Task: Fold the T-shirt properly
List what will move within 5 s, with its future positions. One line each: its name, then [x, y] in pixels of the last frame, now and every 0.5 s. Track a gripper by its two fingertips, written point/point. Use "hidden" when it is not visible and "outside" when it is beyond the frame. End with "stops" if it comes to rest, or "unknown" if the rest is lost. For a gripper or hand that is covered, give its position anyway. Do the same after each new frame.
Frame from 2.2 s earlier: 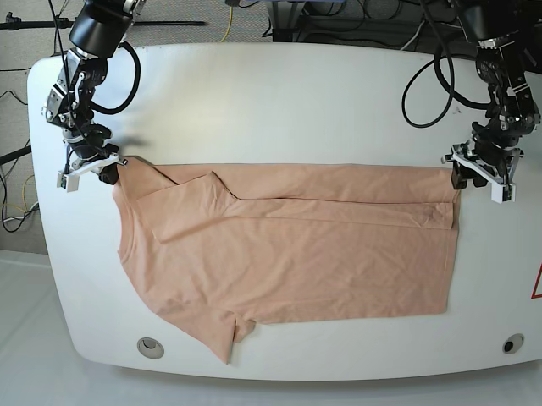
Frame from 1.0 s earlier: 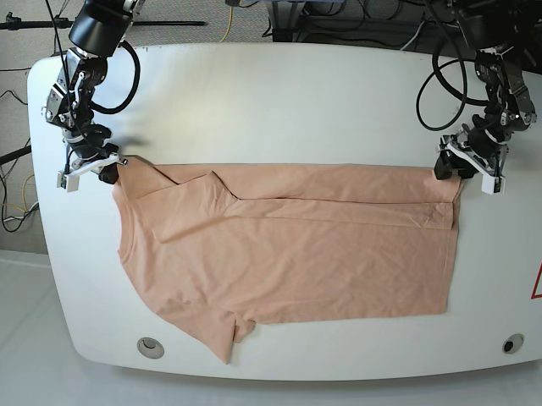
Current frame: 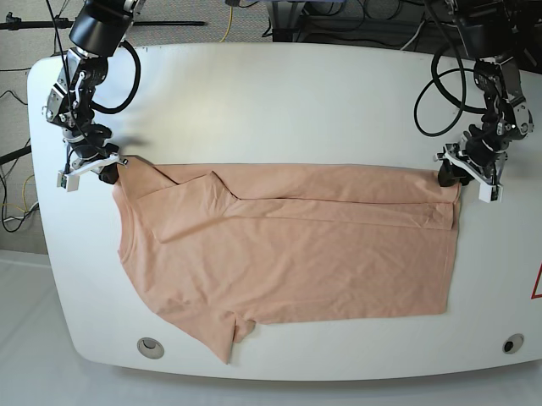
peach T-shirt: [281, 245] [281, 245] [283, 245] [285, 243] [289, 231] [290, 207] [304, 187] [309, 178] stops
robot's left gripper: [457, 184]/[444, 184] [458, 185]/[440, 186] [450, 185]/[449, 185] [454, 181]/[453, 181] [456, 168]/[455, 167] [457, 137]/[456, 137] [471, 109]/[470, 109] [469, 85]/[468, 84] [467, 86]/[466, 86] [468, 100]/[467, 99] [468, 104]/[467, 103]
robot's right gripper: [114, 182]/[114, 181] [114, 181]/[114, 181] [114, 181]/[114, 181] [115, 180]/[114, 179] [117, 162]/[116, 161] [125, 125]/[125, 125] [122, 93]/[122, 93] [128, 79]/[127, 79] [124, 78]/[124, 78] [126, 98]/[107, 95] [144, 119]/[124, 118]

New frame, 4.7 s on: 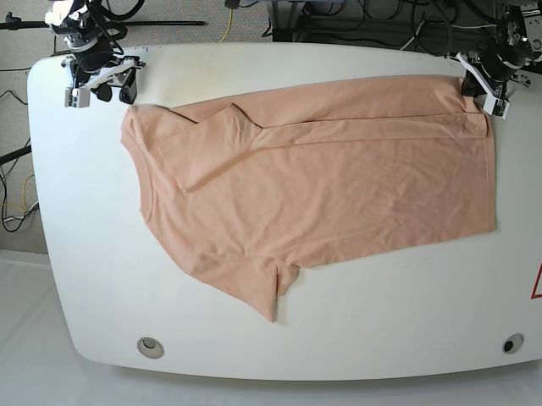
peach T-shirt: [308, 180] [307, 182] [307, 183] [307, 184] [307, 184] [307, 184] [307, 184] [302, 186] [297, 189] stops
robot's left gripper: [468, 97]/[467, 97] [469, 109]/[467, 109] [470, 118]/[468, 118] [469, 114]/[467, 113] [469, 113]/[468, 113] [469, 115]/[468, 114] [469, 114]/[468, 114] [468, 114]/[467, 114] [468, 116]/[467, 116] stops
robot's right gripper: [131, 104]/[112, 101] [148, 132]/[128, 133] [174, 150]/[156, 152] [178, 128]/[161, 128] [178, 124]/[162, 124] [174, 125]/[173, 126] [170, 131]/[163, 131] [171, 139]/[161, 138] [165, 141]/[148, 140] [169, 133]/[153, 131] [171, 132]/[155, 130]

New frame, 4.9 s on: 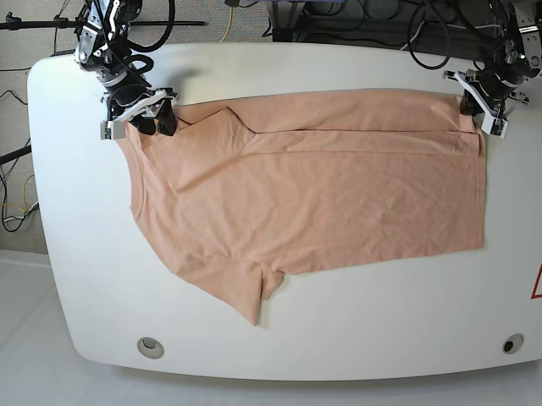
robot's left gripper: [467, 116]/[466, 116] [468, 124]/[467, 123] [467, 121]/[466, 121] [468, 121]/[466, 121] [469, 119]/[468, 119] [480, 122]/[479, 122] [477, 133]/[475, 133] stops
robot's right gripper: [171, 131]/[155, 130] [169, 135]/[153, 133] [167, 129]/[150, 127] [169, 120]/[152, 119] [168, 127]/[151, 127] [160, 129]/[142, 128] [162, 129]/[144, 128] [166, 136]/[149, 134] [168, 135]/[153, 134] [163, 137]/[157, 137] [174, 140]/[156, 138]

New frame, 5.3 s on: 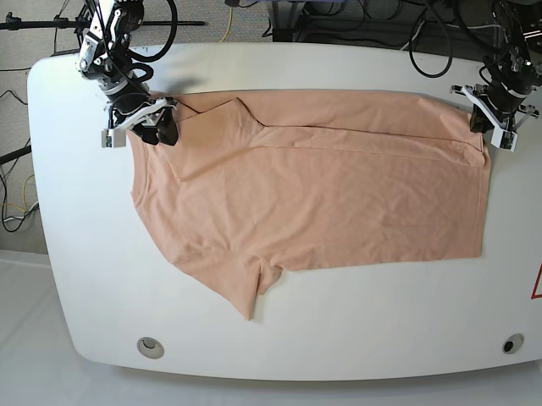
robot's left gripper: [477, 133]/[476, 133] [477, 133]/[476, 133] [477, 132]/[475, 132] [477, 134]/[475, 134] [477, 133]/[475, 133] [476, 132]/[475, 132] [476, 132]/[475, 132] [477, 129]/[475, 129] [476, 127]/[474, 126] [475, 124]/[474, 124] [476, 118]/[475, 117]
robot's right gripper: [172, 140]/[158, 138] [165, 137]/[164, 137] [165, 138]/[163, 138] [164, 138]/[163, 138] [154, 136]/[153, 136] [158, 138]/[157, 138] [157, 142]/[156, 142] [154, 137]/[153, 137] [153, 135]/[152, 135] stops

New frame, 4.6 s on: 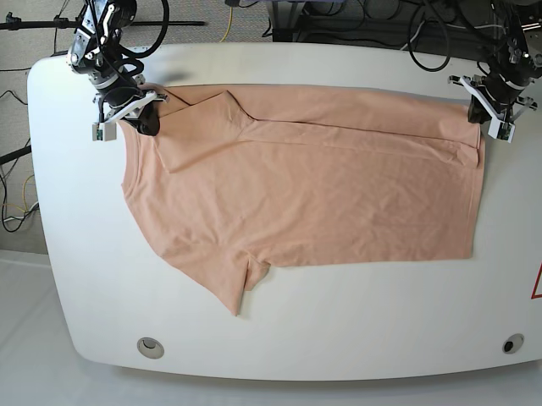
peach T-shirt: [290, 181] [292, 180] [293, 179] [294, 178] [293, 177] [291, 170] [292, 171] [291, 169] [291, 168] [291, 163] [291, 160]
robot's left gripper: [475, 123]/[474, 123] [477, 117]/[476, 117] [485, 122]/[484, 122] [481, 124]/[480, 124] [478, 120]/[477, 120] [482, 114]/[481, 114] [481, 117]/[480, 117] [481, 118]/[480, 118] [482, 119]/[481, 119] [480, 112]/[478, 111] [481, 106]/[480, 105]
robot's right gripper: [153, 133]/[152, 132] [153, 131]/[151, 131] [153, 131]/[151, 131] [155, 131]/[154, 131] [156, 126]/[154, 125] [151, 118]/[150, 118] [153, 119]/[152, 119] [153, 117]/[152, 116] [153, 115]/[152, 115] [155, 110]/[153, 109] [155, 104]/[154, 104]

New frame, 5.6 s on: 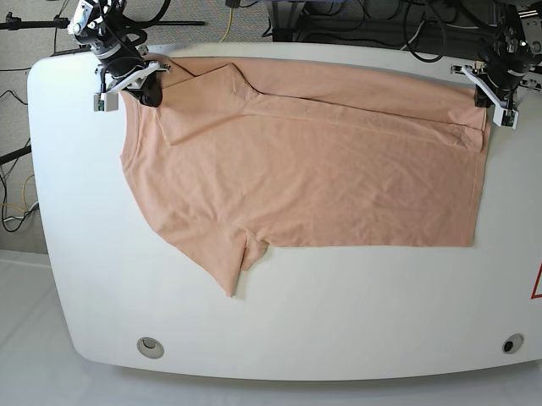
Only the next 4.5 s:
peach T-shirt: [291, 159] [300, 158] [309, 156] [314, 156] stops
robot's left gripper: [482, 108]/[480, 108] [481, 108]/[480, 108] [501, 117]/[499, 117] [520, 121]/[490, 116] [521, 122]/[489, 117] [540, 154]/[507, 151] outside/[528, 178] [540, 193]/[509, 190] [531, 199]/[499, 195] [524, 208]/[493, 206]
robot's right gripper: [156, 104]/[155, 104] [162, 104]/[161, 104] [164, 106]/[163, 106] [164, 106]/[162, 105] [163, 106]/[162, 106] [161, 131]/[160, 131] [165, 170]/[142, 169] [157, 194]/[133, 190] [164, 210]/[139, 205] [181, 215]/[155, 212]

